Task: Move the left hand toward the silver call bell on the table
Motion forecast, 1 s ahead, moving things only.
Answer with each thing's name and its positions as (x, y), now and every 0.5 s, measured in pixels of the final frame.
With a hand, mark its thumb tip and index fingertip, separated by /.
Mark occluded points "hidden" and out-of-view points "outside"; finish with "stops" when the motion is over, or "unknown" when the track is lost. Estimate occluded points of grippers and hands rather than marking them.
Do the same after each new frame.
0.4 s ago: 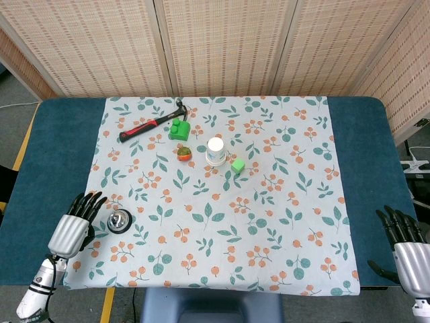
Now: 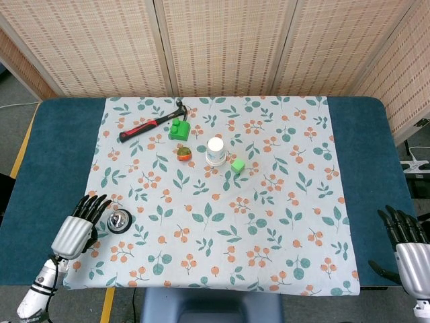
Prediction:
left robot hand: (95, 229)/(111, 201) (112, 231)/(125, 204) (110, 230)/(122, 203)

